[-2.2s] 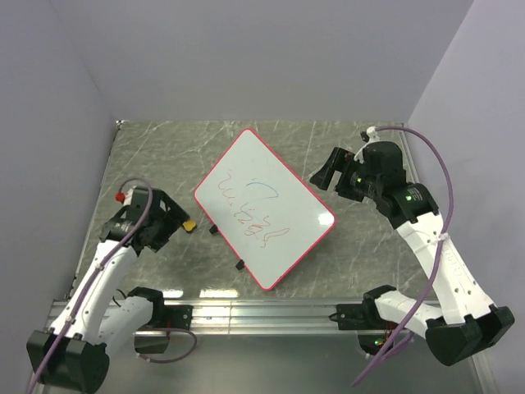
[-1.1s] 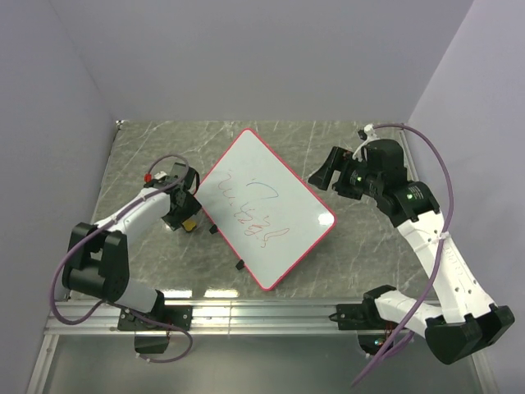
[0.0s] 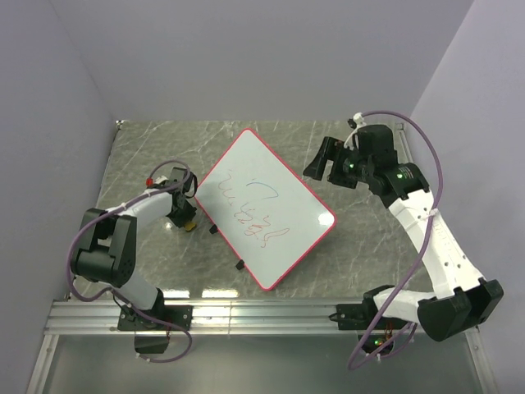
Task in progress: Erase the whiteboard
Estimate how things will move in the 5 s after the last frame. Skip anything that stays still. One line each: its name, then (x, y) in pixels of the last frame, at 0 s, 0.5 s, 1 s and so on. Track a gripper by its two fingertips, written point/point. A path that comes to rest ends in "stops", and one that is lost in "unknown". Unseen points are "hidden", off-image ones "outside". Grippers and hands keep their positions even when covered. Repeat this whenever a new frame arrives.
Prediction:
yellow bone-shaped eraser: (185, 222) (184, 216) (230, 205) (272, 199) (277, 206) (265, 221) (270, 215) (271, 213) (273, 210) (277, 207) (247, 184)
robot's left gripper: (185, 223)/(188, 220) (184, 220)/(185, 219) (227, 198)/(228, 198) (286, 195)/(287, 195) (267, 221)/(268, 221) (265, 221)/(266, 221) (272, 213)/(273, 213) (272, 213)/(272, 213) (274, 210)/(275, 210) (278, 207)/(279, 207) (249, 184)/(250, 184)
robot's right gripper: (306, 171)/(328, 177) (288, 169)/(306, 174) (290, 169)/(293, 170) (287, 183)/(298, 186) (303, 150)/(315, 153) (296, 173)/(305, 177) (295, 174)/(304, 178) (300, 163)/(309, 167) (286, 173)/(295, 177) (289, 184)/(290, 184) (290, 185)/(291, 185)

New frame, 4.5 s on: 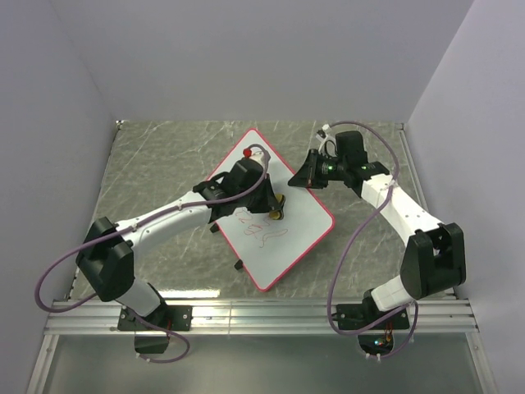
yellow bone-shaped eraser: (277, 207) (244, 182) (266, 185) (259, 185) (229, 174) (236, 168) (238, 179) (243, 198) (242, 194) (232, 190) (232, 188)
robot's left gripper: (278, 207)/(279, 206) (245, 184)/(246, 183) (289, 189)/(290, 190) (257, 178)/(258, 178) (227, 179)/(227, 179) (245, 164)/(245, 164) (225, 183)/(225, 183) (251, 200)/(252, 200) (232, 194)/(233, 194) (237, 188)/(238, 188) (227, 186)/(228, 185)
robot's right gripper: (290, 183)/(291, 184) (290, 185)/(291, 186) (291, 189)/(292, 189) (290, 189)/(291, 190) (289, 190)/(290, 190) (287, 191)/(288, 191) (288, 191)/(289, 191) (288, 191)/(289, 192) (287, 191)/(288, 191) stops

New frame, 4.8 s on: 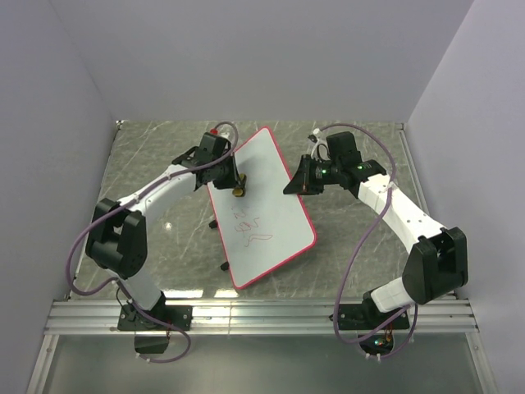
red-framed whiteboard: (257, 208) (256, 208) (255, 208) (255, 211) (256, 213) (256, 214) (257, 218) (258, 221) (256, 219) (253, 216) (250, 214)
yellow bone-shaped eraser: (240, 185) (221, 191) (269, 213) (222, 212) (250, 221) (252, 225) (236, 232) (237, 240) (254, 244) (270, 244) (259, 246)
robot's left gripper: (240, 185)/(240, 185) (223, 192)/(223, 192) (271, 213)/(272, 213) (222, 213)/(223, 213) (249, 221)/(250, 220) (250, 224)/(251, 224) (238, 229)/(239, 229) (230, 241)/(231, 240) (259, 245)/(260, 245) (280, 243)/(280, 243) (264, 247)/(265, 247)
robot's right gripper: (285, 192)/(286, 192) (283, 192)/(284, 193) (282, 192)/(283, 192) (283, 194)/(284, 195) (284, 197)/(285, 197) (284, 197)/(285, 197) (285, 201)/(286, 202) (284, 204)/(285, 204) (282, 200)/(283, 200) (276, 195)/(277, 195) (273, 192)/(274, 192)

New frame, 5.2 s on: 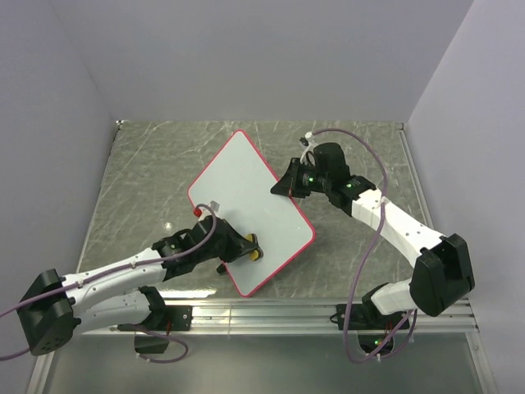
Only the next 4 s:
yellow bone-shaped eraser: (253, 247) (239, 258) (224, 244) (210, 197) (179, 224) (173, 226) (178, 225) (183, 223) (183, 223)
robot's left gripper: (253, 248)/(253, 247) (245, 253)/(245, 252) (225, 264)/(225, 263) (207, 194)/(208, 193) (175, 220)/(176, 219) (159, 230)/(166, 225) (156, 236)/(179, 220) (149, 197)/(174, 179) (139, 185)/(166, 170)
robot's right gripper: (271, 190)/(272, 191) (272, 190)/(273, 190) (268, 191)/(269, 191) (266, 197)/(266, 197) (263, 200)/(283, 202) (293, 199)/(317, 198) (304, 209)/(329, 207) (325, 191)/(351, 188) (335, 190)/(361, 189)

